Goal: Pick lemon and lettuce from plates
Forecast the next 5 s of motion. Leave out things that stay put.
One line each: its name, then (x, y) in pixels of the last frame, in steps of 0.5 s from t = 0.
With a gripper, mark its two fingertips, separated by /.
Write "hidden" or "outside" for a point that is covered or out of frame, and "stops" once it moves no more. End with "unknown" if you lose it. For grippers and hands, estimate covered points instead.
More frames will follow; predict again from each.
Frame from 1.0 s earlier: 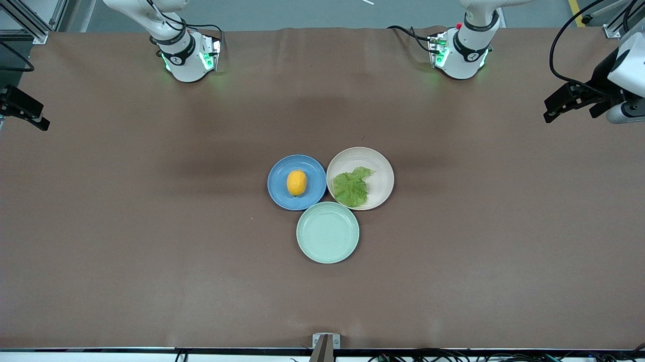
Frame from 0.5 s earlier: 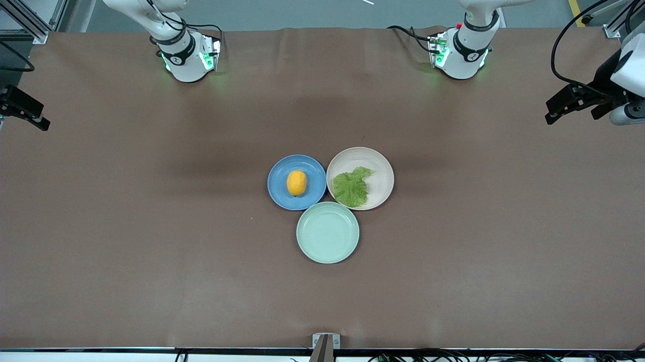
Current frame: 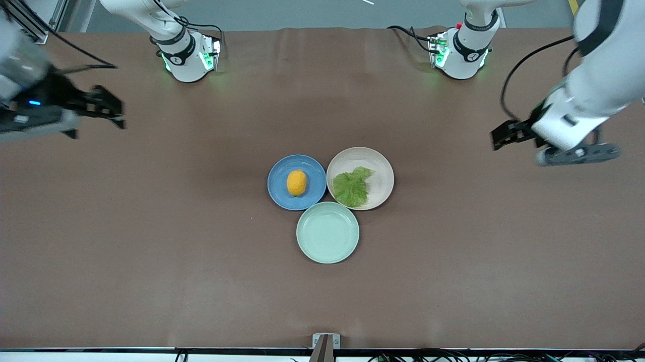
yellow lemon: (296, 183) (296, 183) (296, 183) (296, 183) (296, 183) (297, 183) (289, 182) (253, 178) (177, 181) (125, 196) (123, 205)
green lettuce leaf: (352, 187) (352, 187) (352, 187) (352, 187) (352, 187) (361, 189) (409, 194) (461, 200) (475, 206) stops
robot's left gripper: (495, 147)/(533, 144) (401, 174)/(432, 166) (365, 186)/(389, 174) (355, 192)/(371, 180) (357, 191)/(365, 184) (362, 193)/(363, 192) (419, 195)/(419, 194) (472, 204)/(473, 203) (487, 208)/(488, 206) (495, 220)/(510, 203) (551, 207)/(585, 190)
robot's right gripper: (81, 135)/(125, 126) (157, 152)/(194, 139) (251, 157)/(283, 149) (275, 178)/(303, 172) (278, 184)/(305, 180) (283, 183)/(308, 179) (289, 182)/(307, 180) (271, 177)/(290, 176) (166, 165)/(189, 164) (106, 194)/(126, 191) (113, 201)/(131, 198)

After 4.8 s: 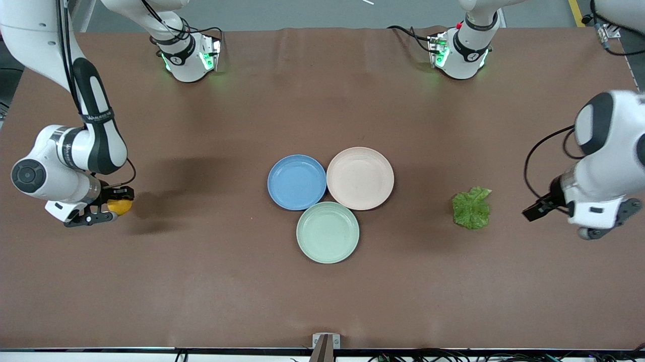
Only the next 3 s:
robot's left gripper: (526, 214)/(553, 194) (571, 186)/(612, 174) (565, 151)/(609, 142) (555, 128)/(598, 124) (547, 125)/(590, 122) (540, 126)/(582, 123) (532, 124)/(574, 123)
robot's right gripper: (110, 201)/(130, 197) (119, 201)/(137, 199) (120, 205)/(139, 203) (99, 196)/(127, 194) (51, 153)/(87, 150) (25, 138)/(67, 135) (3, 135)/(48, 134)

